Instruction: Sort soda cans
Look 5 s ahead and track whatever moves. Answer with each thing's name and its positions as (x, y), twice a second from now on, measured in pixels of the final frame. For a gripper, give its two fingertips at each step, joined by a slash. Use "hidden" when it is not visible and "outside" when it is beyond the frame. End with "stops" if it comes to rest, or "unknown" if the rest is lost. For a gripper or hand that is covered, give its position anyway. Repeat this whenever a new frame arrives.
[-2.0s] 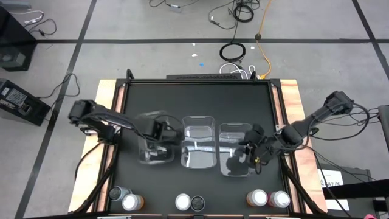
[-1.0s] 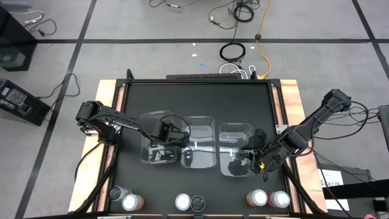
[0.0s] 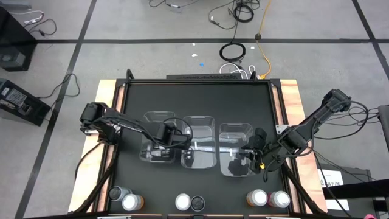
robot's left gripper: (176, 144)/(178, 144) (175, 143)/(181, 142) (171, 126)/(177, 127) (171, 119)/(174, 124) (178, 121)/(179, 127) (166, 136)/(165, 143) (164, 151)/(163, 158) (163, 152)/(161, 159) (153, 150)/(150, 156) (149, 148)/(146, 154) (149, 148)/(146, 154)
robot's right gripper: (240, 154)/(241, 149) (240, 153)/(241, 148) (240, 153)/(241, 148) (236, 145)/(238, 141) (229, 139)/(232, 135) (233, 149)/(235, 145) (245, 150)/(246, 146) (247, 153)/(248, 151) (254, 147)/(254, 147) (256, 153)/(256, 153) (249, 160)/(249, 160)

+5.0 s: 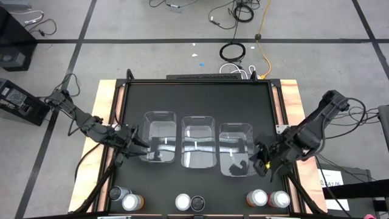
robot's right gripper: (249, 160)/(249, 160) (244, 168)/(244, 168) (244, 168)/(244, 168) (244, 171)/(247, 167) (242, 172)/(246, 164) (242, 174)/(247, 165) (241, 173)/(247, 164) (238, 174)/(244, 165) (238, 175)/(247, 163) (242, 180)/(251, 169) (251, 191)/(261, 180)

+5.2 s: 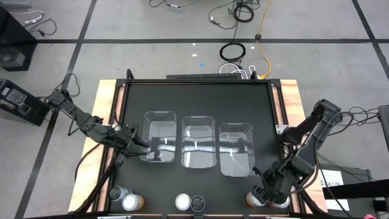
orange can with white top: (257, 198) (257, 198) (257, 198) (257, 198) (257, 198) (256, 194) (251, 188) (238, 175) (218, 156) (199, 136) (201, 131)
robot's right gripper: (254, 194)/(264, 182) (256, 201)/(266, 187) (255, 203)/(265, 188) (255, 203)/(264, 188) (255, 202)/(261, 191) (254, 201)/(261, 190) (253, 192)/(259, 181) (241, 179)/(247, 166) (216, 155)/(221, 143) (201, 139)/(205, 128) (202, 133)/(207, 123)

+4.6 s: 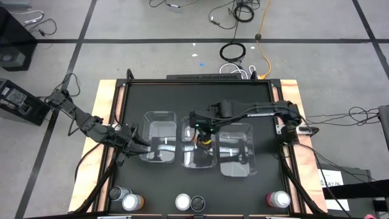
robot's left gripper: (149, 147)/(147, 153) (149, 147)/(147, 153) (149, 147)/(147, 153) (149, 147)/(147, 153) (149, 147)/(147, 153) (149, 147)/(147, 153) (149, 147)/(147, 153) (150, 145)/(147, 152) (152, 132)/(149, 147) stops
robot's right gripper: (200, 138)/(204, 128) (202, 132)/(207, 122) (203, 134)/(207, 125) (203, 132)/(208, 121) (204, 132)/(209, 119) (204, 128)/(210, 115) (213, 124)/(223, 111) (219, 137)/(230, 123) (217, 149)/(229, 136) (213, 154)/(225, 141) (213, 158)/(222, 143)

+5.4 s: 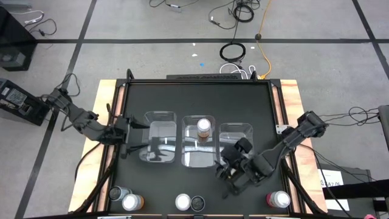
robot's left gripper: (150, 128)/(148, 145) (157, 135)/(155, 153) (155, 146)/(157, 164) (132, 162)/(142, 173) (114, 180)/(129, 187) (113, 189)/(128, 195) (110, 190)/(125, 197) (110, 190)/(126, 196) (110, 190)/(125, 197) (106, 188)/(122, 195) (110, 189)/(124, 196)
robot's right gripper: (215, 160)/(226, 146) (219, 166)/(225, 151) (231, 175)/(229, 159) (234, 179)/(230, 162) (237, 183)/(232, 167) stops

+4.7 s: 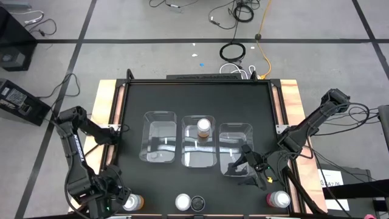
silver-blue can: hidden (120, 193) (120, 193) (120, 193) (123, 187) (127, 177) (133, 157) (140, 130) (152, 122) (160, 123) (165, 126)
robot's left gripper: (107, 188)/(123, 195) (109, 188)/(124, 195) (108, 190)/(123, 197) (111, 192)/(122, 197) (110, 191)/(121, 197) (111, 179)/(121, 184) (124, 150)/(130, 156) (129, 123)/(136, 130) (147, 115)/(151, 126) (160, 114)/(161, 125) (165, 116)/(166, 126)
robot's right gripper: (238, 184)/(232, 167) (238, 184)/(232, 167) (238, 184)/(232, 167) (238, 184)/(232, 167) (238, 184)/(232, 167) (238, 184)/(232, 167) (234, 178)/(230, 161) (229, 170)/(228, 155) (227, 167)/(227, 154) (226, 164)/(227, 152) (226, 163)/(227, 151)

